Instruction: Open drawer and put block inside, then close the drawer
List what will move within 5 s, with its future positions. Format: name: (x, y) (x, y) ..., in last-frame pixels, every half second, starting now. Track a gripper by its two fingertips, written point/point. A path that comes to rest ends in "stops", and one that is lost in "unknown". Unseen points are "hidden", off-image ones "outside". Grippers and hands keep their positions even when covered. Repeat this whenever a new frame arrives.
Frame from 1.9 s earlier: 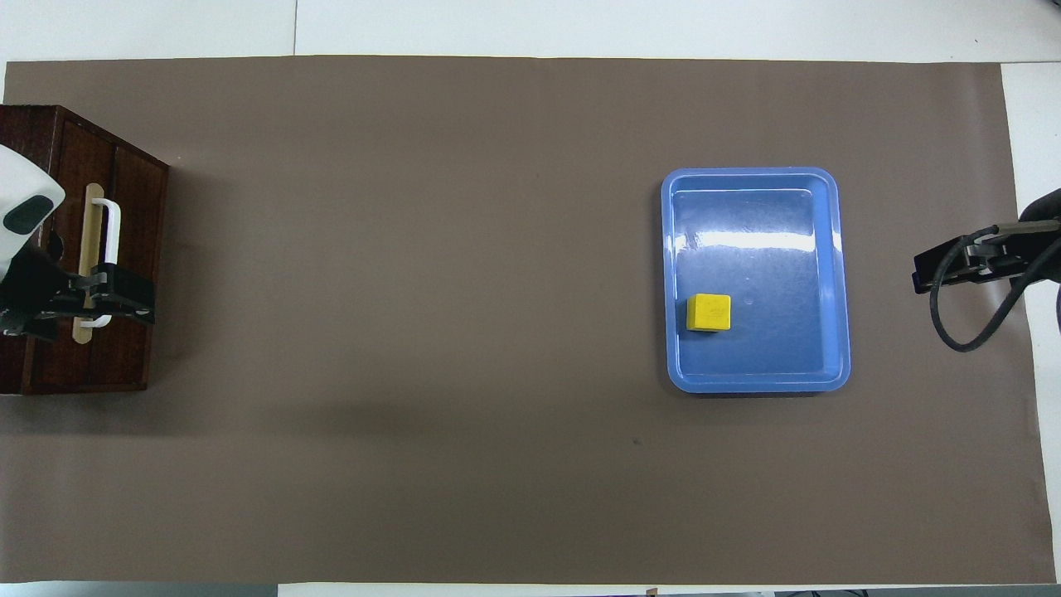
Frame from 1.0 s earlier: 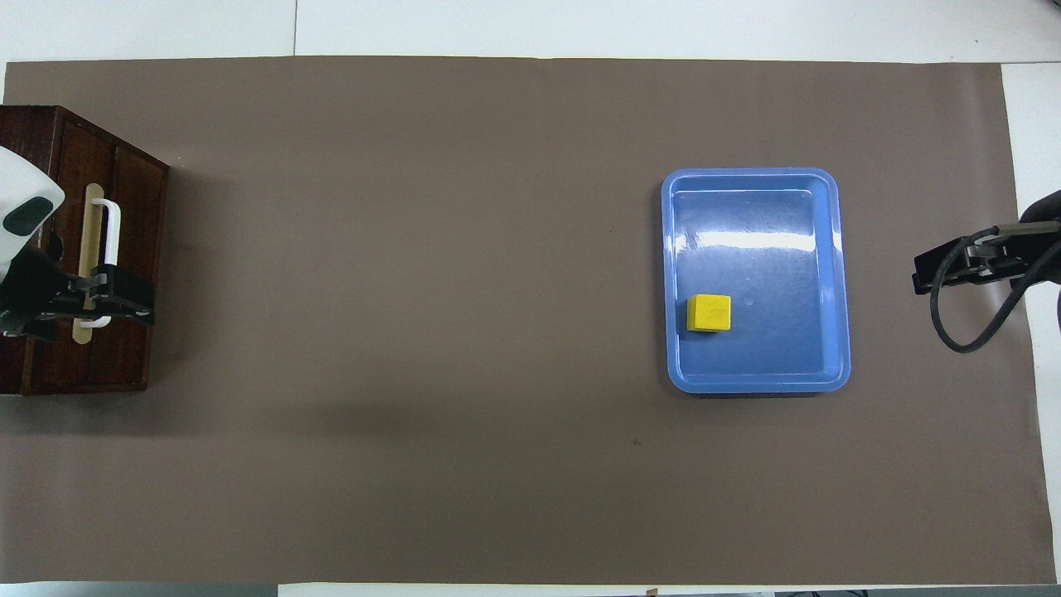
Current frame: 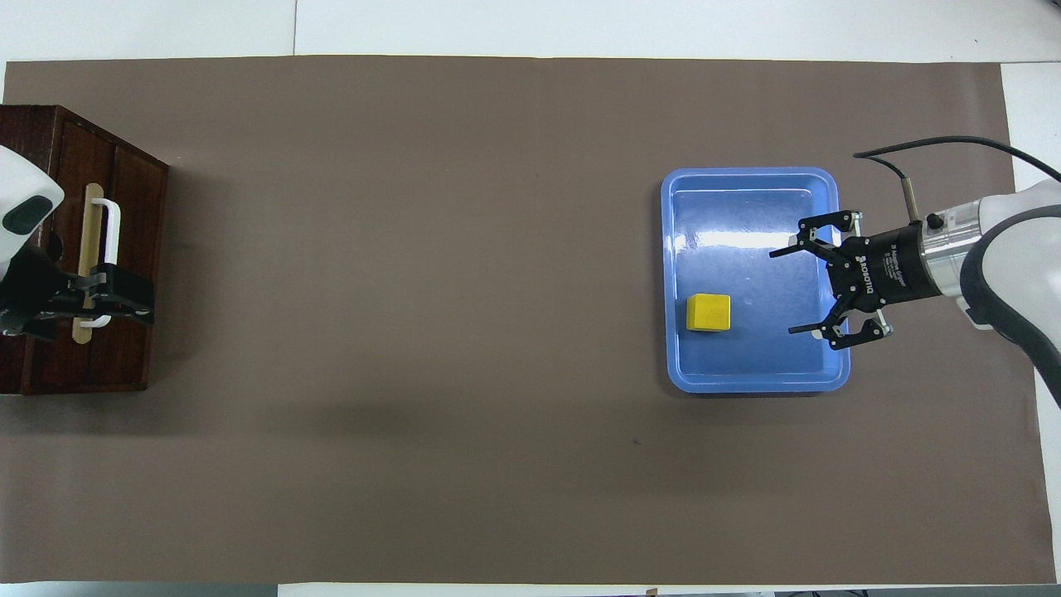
yellow block: (709, 312) (709, 312) (709, 312) (709, 312) (709, 312) (708, 318) (709, 314) (714, 292) (673, 253) (602, 238) (573, 240)
wooden drawer with white handle: (75, 260) (75, 260) (75, 260) (75, 260) (75, 260) (75, 260) (75, 260) (75, 260) (92, 259) (126, 259) (136, 259)
robot's left gripper: (146, 312)/(54, 328) (146, 312)/(54, 328) (146, 312)/(54, 328) (145, 305)/(54, 320) (147, 272)/(56, 287) (148, 235)/(58, 233) (176, 212)/(97, 191) (168, 233)/(94, 210) (198, 245)/(125, 228) (330, 254)/(261, 247) (323, 234)/(247, 244)
robot's right gripper: (783, 324)/(768, 255) (748, 329)/(739, 267) (731, 327)/(724, 267) (719, 346)/(709, 287) (720, 347)/(711, 289) (714, 339)/(708, 298) (713, 332)/(708, 298) (714, 284)/(708, 246) (694, 251)/(688, 207) (595, 263)/(591, 218) (573, 264)/(570, 220)

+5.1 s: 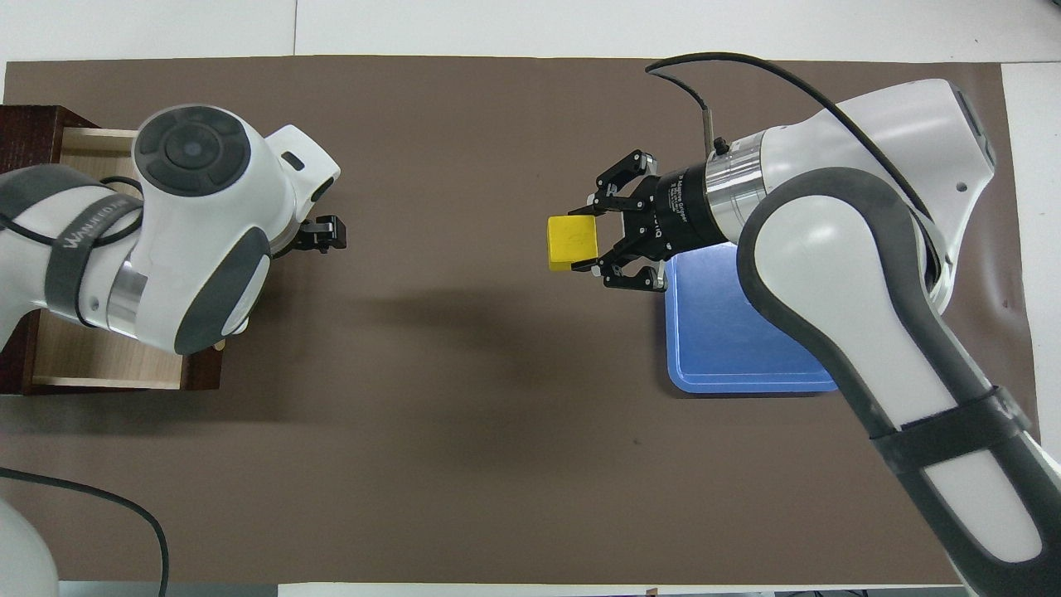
yellow block: (572, 240) (556, 244) (542, 251) (542, 252) (542, 252) (541, 252) (537, 258) (385, 235) (190, 227) (102, 252) (137, 268)
robot's left gripper: (327, 230)/(251, 246) (410, 235)/(376, 300) (478, 223)/(478, 299) (510, 232)/(512, 309) (518, 222)/(524, 298) (524, 233)/(528, 279) (520, 239)/(524, 285) (400, 211)/(399, 260) (158, 192)/(151, 240) (89, 226)/(83, 269) (136, 243)/(131, 284)
robot's right gripper: (570, 265)/(567, 220) (562, 266)/(559, 222) (545, 275)/(542, 231) (546, 275)/(544, 230) (546, 275)/(543, 231) (545, 278)/(542, 233) (548, 284)/(545, 225) (564, 282)/(562, 205) (707, 263)/(684, 187) (852, 275)/(783, 235) (973, 279)/(883, 281)

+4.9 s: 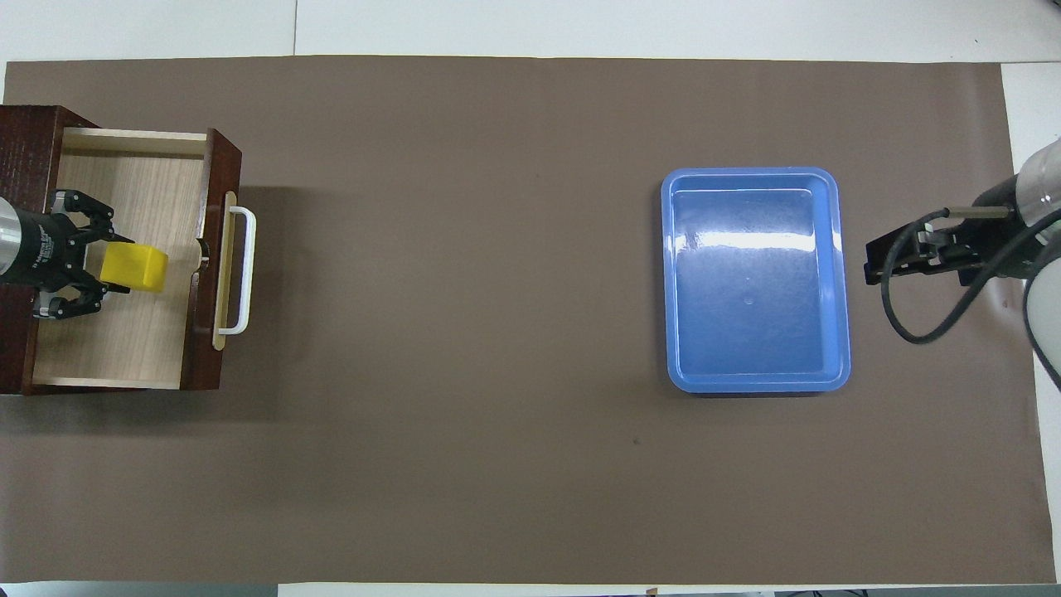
yellow block: (134, 267) (152, 276) (154, 274) hidden hidden (70, 282) hidden hidden hidden hidden hidden
wooden drawer with white handle: (136, 259) (136, 259) (136, 259) (134, 258) (113, 257) (89, 255) (75, 260) stops
robot's left gripper: (126, 242)/(121, 283) (146, 252)/(140, 293) (122, 213)/(113, 286) (236, 235)/(226, 305) (217, 232)/(210, 299) (114, 218)/(103, 286) (78, 215)/(67, 283) (112, 218)/(65, 278) (161, 263)/(75, 282) (158, 278)/(71, 292) (155, 292)/(66, 303)
robot's right gripper: (958, 274)/(870, 272) (993, 299)/(901, 305) (989, 291)/(900, 295) (988, 291)/(899, 294) (991, 290)/(901, 293) (990, 288)/(900, 292) stops

